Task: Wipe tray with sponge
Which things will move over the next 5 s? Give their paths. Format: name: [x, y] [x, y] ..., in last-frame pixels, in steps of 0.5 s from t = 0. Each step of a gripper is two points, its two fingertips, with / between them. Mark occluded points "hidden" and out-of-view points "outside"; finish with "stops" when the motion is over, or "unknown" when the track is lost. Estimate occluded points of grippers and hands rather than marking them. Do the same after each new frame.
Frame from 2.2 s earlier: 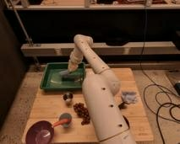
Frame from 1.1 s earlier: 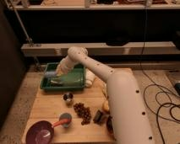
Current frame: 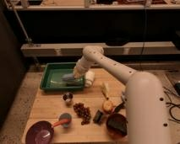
blue sponge: [69, 77] [66, 72] [57, 74] [57, 79] [64, 81] [69, 77] [67, 73] [61, 73] [57, 77] [64, 80] [69, 77]
robot's right gripper: [74, 75]/[74, 74] [71, 71]/[71, 70] [62, 73]/[62, 72] [61, 77]/[60, 76] [71, 80]/[71, 79] [75, 76]/[74, 75] [72, 72]/[71, 71] [63, 70]/[63, 69] [61, 75]/[61, 74] [69, 79]/[69, 78] [76, 76]/[75, 75]

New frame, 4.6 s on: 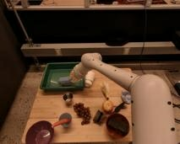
blue sponge: [65, 81] [70, 76] [68, 72] [60, 72] [60, 73] [66, 74] [71, 75] [65, 71] [57, 74] [59, 79] [67, 81]
robot's right gripper: [71, 79]/[70, 78] [76, 74]/[76, 74] [73, 70]/[73, 69] [64, 70]/[63, 69] [63, 76]/[62, 75] [72, 80]/[71, 79] [77, 75]/[77, 74] [69, 69]/[69, 68] [62, 72]/[61, 71] [62, 80]/[61, 79] [74, 81]/[74, 80]

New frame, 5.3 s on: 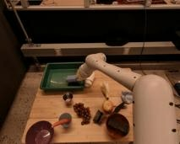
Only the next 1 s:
blue sponge: [72, 78] [66, 73] [57, 74]
robot's right gripper: [77, 77]/[77, 76] [70, 72]/[70, 71] [61, 72]/[61, 71]

